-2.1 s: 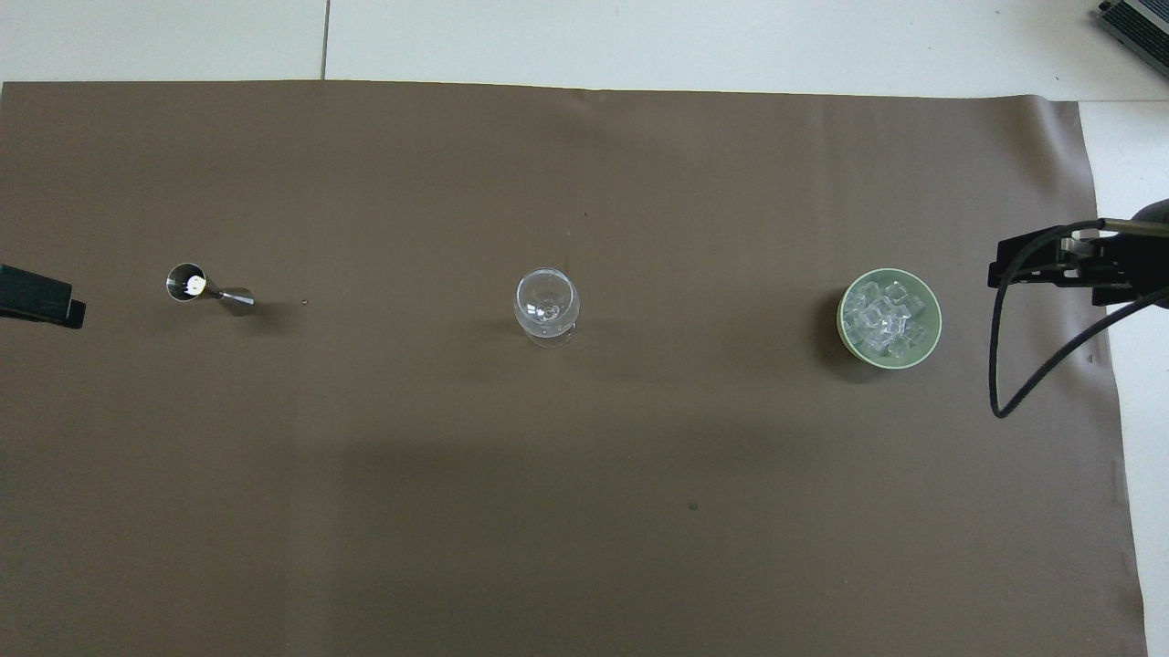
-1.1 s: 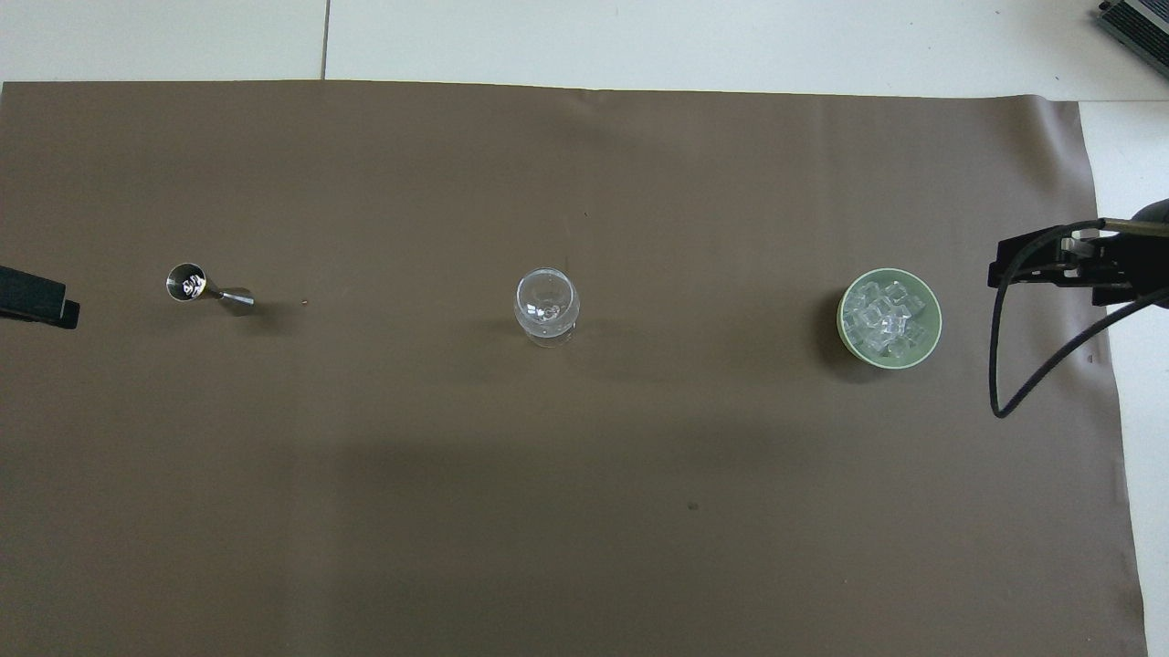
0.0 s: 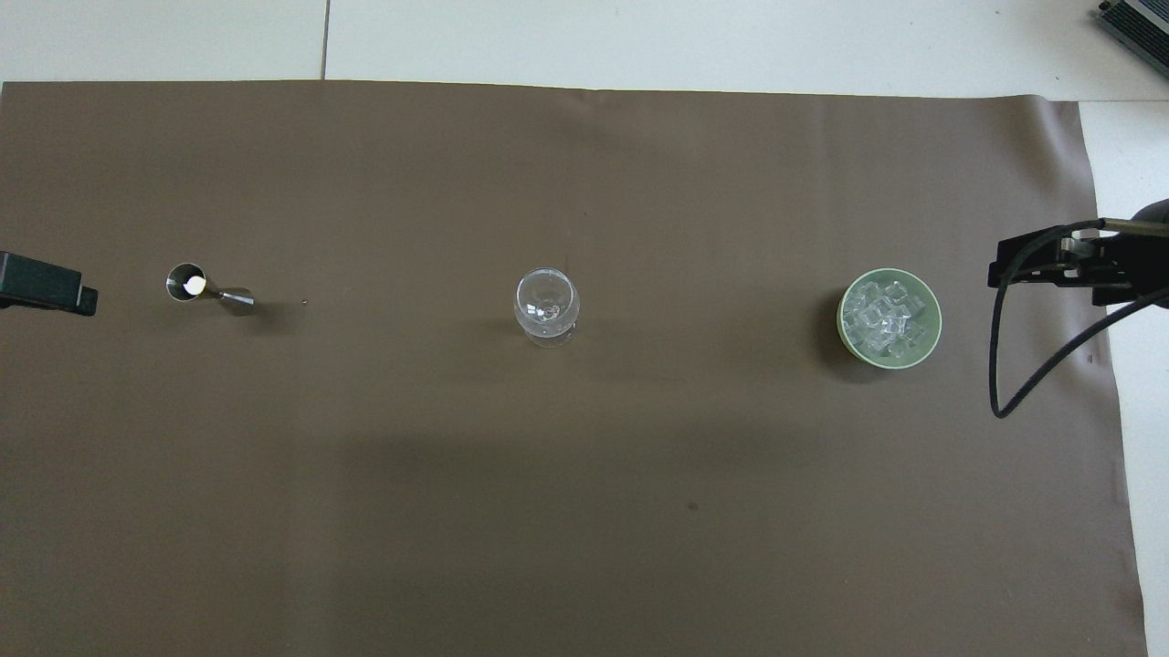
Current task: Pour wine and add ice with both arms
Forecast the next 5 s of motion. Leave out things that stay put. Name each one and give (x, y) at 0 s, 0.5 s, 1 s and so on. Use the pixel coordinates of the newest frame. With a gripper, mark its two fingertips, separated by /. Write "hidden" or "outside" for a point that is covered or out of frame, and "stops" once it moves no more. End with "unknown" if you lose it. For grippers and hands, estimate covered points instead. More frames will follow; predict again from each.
robot's left gripper: (86, 299)/outside (96, 278)/outside (99, 277)/outside (120, 267)/(24, 265) (142, 254)/(53, 261) (144, 230)/(76, 274) (117, 224)/(76, 292) (122, 226)/(107, 300) (124, 236)/(121, 307) (169, 265)/(173, 327) (194, 279)/(202, 329)

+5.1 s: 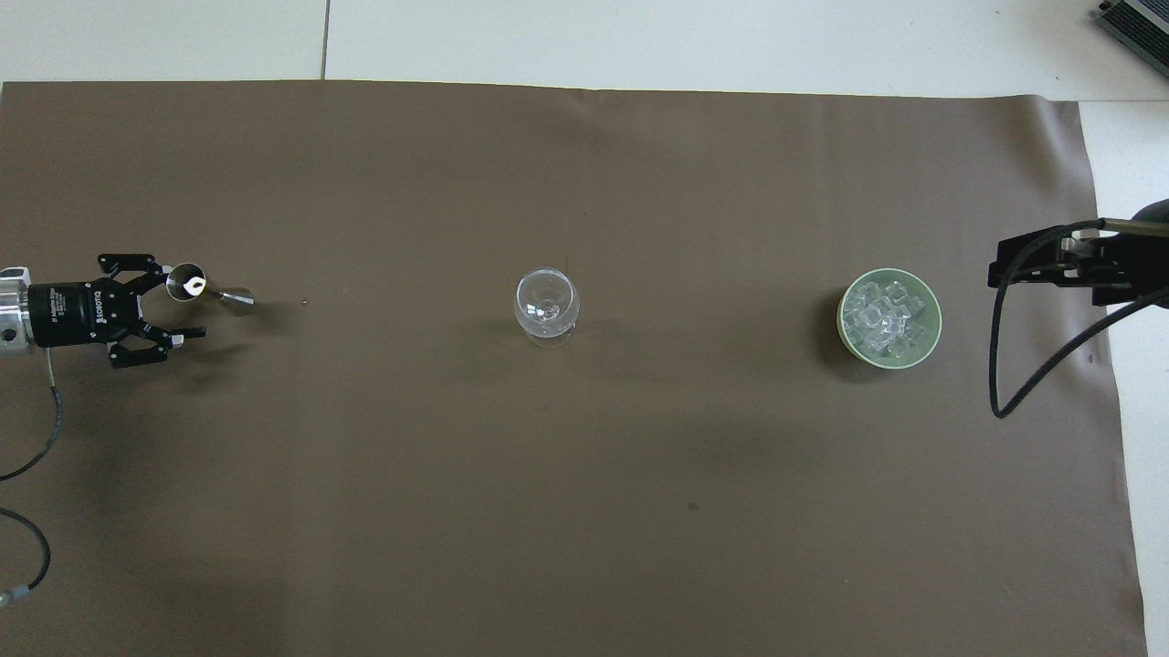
steel jigger: (208, 290) (208, 290) (207, 291) (205, 291) (204, 284) (212, 273) (238, 262) (306, 234) (404, 207) (474, 219) (509, 246)
robot's left gripper: (199, 281)/(208, 331) (211, 280)/(221, 325) (214, 280)/(223, 316) (212, 286)/(216, 299) (212, 279)/(216, 292) (240, 260)/(243, 275) (287, 239)/(290, 255) (349, 222)/(352, 239) (402, 201)/(407, 218) (463, 214)/(465, 232) (491, 229)/(490, 247)

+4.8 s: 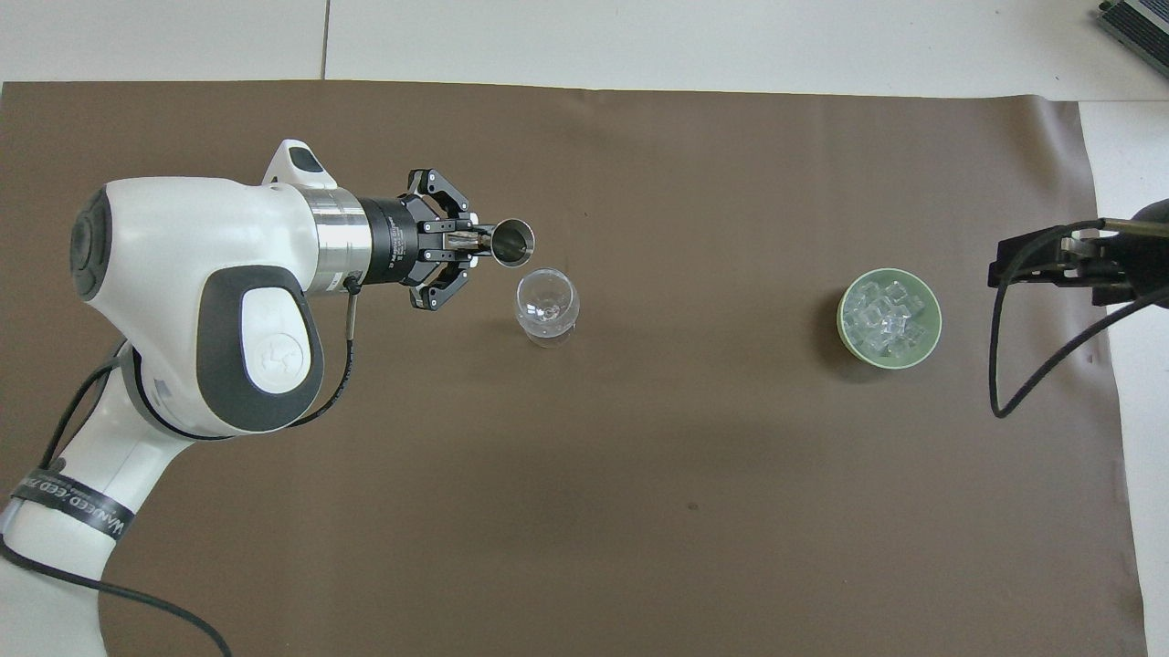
steel jigger: (506, 241) (516, 255) (512, 265) (510, 266) (511, 262) (519, 253) (522, 247) (519, 230) (517, 228) (479, 230) (449, 223)
robot's left gripper: (485, 227)/(485, 245) (497, 235)/(493, 252) (492, 239)/(486, 255) (491, 240)/(482, 254) (499, 233)/(488, 245) (508, 228)/(496, 240) (508, 223)/(495, 234) (511, 223)/(497, 233) (501, 221)/(488, 232) (476, 215)/(468, 230) (386, 193)/(385, 209)

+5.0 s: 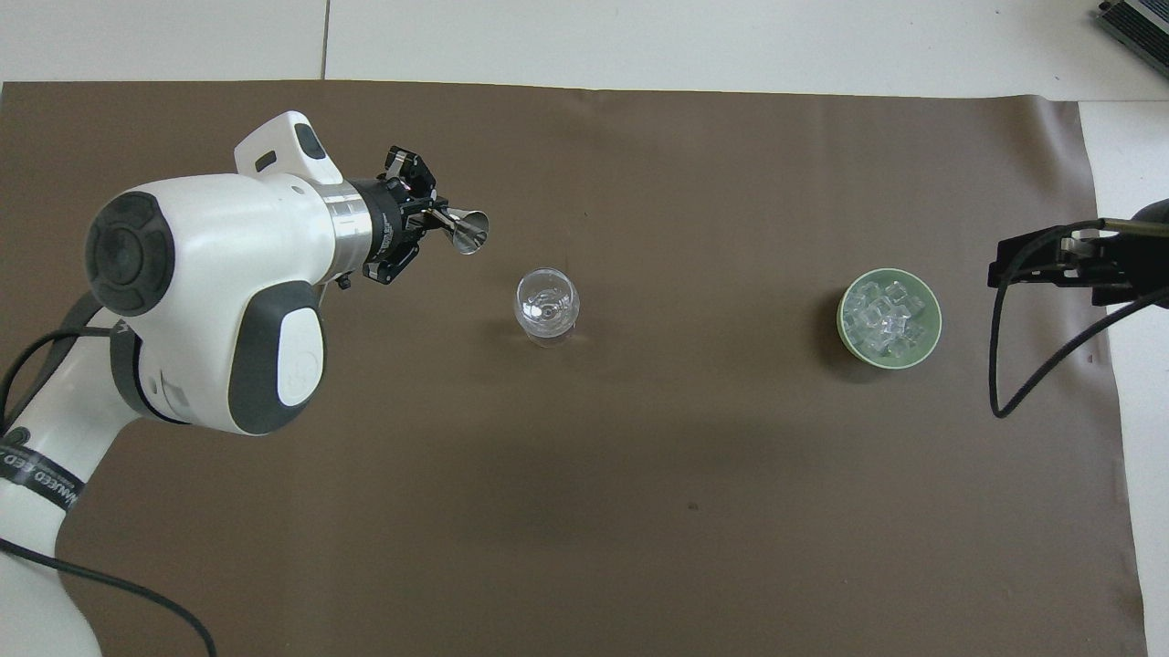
steel jigger: (455, 224) (323, 201) (246, 215) (224, 228) (201, 254) (187, 274) (183, 283) stops
robot's left gripper: (391, 193)/(390, 210) (301, 194)/(305, 211) (243, 211)/(249, 226) (211, 237)/(219, 249) (196, 266)/(205, 277) (188, 277)/(196, 287) (168, 262)/(199, 301) (142, 246)/(180, 298) (102, 239)/(139, 304) (79, 184)/(103, 265) (112, 140)/(104, 227)
robot's right gripper: (1090, 296)/(993, 279) (1090, 296)/(992, 279) (1076, 289)/(978, 279) (1020, 275)/(934, 282) (962, 288)/(890, 305) (936, 290)/(870, 308) (928, 303)/(865, 321) (919, 318)/(864, 334) (908, 324)/(866, 336) stops

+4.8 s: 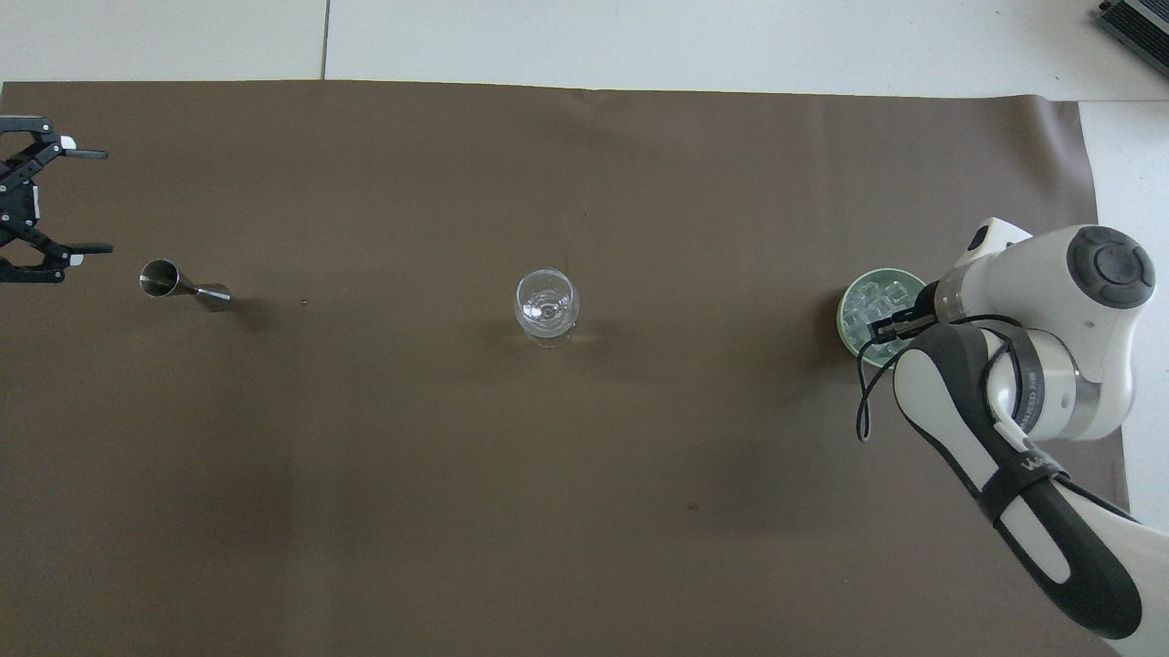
clear ice cube: (877, 334) (877, 334) (890, 317) (906, 299) hidden hidden hidden hidden hidden hidden hidden
robot's left gripper: (97, 156)/(102, 242) (138, 135)/(107, 218) (93, 194)/(10, 240) (79, 259)/outside (84, 317)/outside (61, 323)/outside (60, 336)/outside (71, 336)/outside (80, 336)/outside (71, 336)/outside (71, 336)/outside
robot's right gripper: (901, 327)/(872, 336) (893, 330)/(879, 334) (903, 316)/(888, 320) (937, 286)/(920, 288) (911, 255)/(891, 255) (804, 261)/(784, 259) (699, 278)/(679, 273) (608, 293)/(588, 286) (580, 282)/(561, 275) (554, 285)/(536, 278) (551, 281)/(533, 274)

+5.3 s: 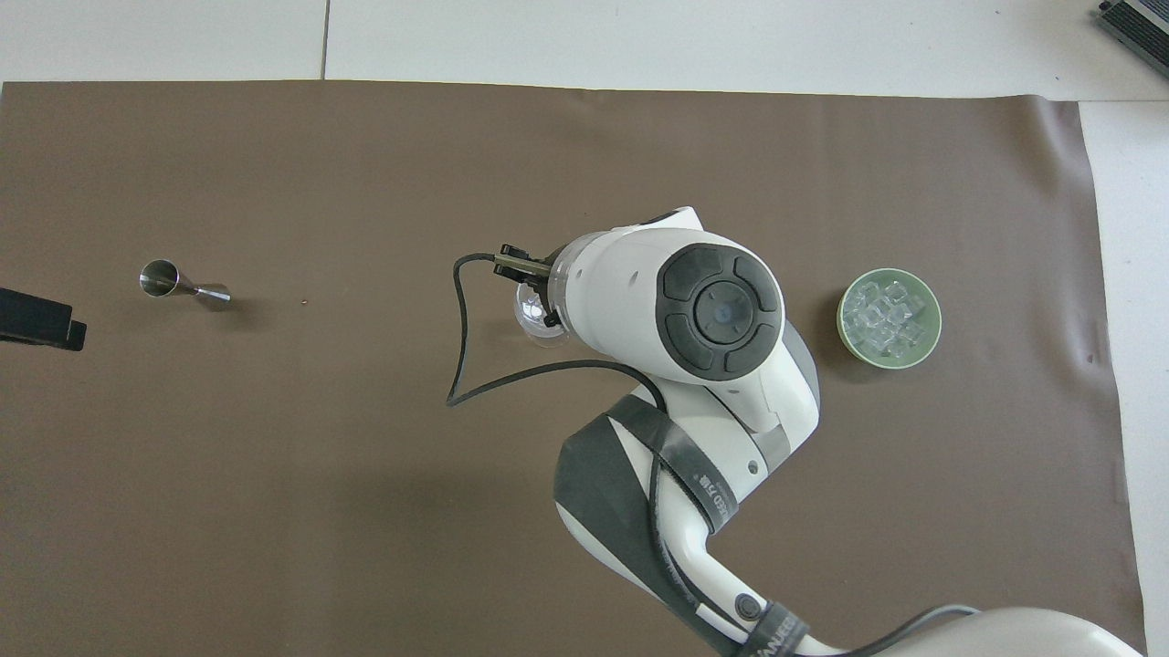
robot's right gripper: (550, 279)/(532, 272) (550, 278)/(532, 271) (553, 279)/(530, 270) (568, 283)/(519, 266) (598, 269)/(520, 248) (671, 222)/(592, 198) (773, 200)/(688, 179) (896, 219)/(803, 198) (1031, 259)/(932, 243) (1062, 301)/(965, 290) (1070, 307)/(973, 296)

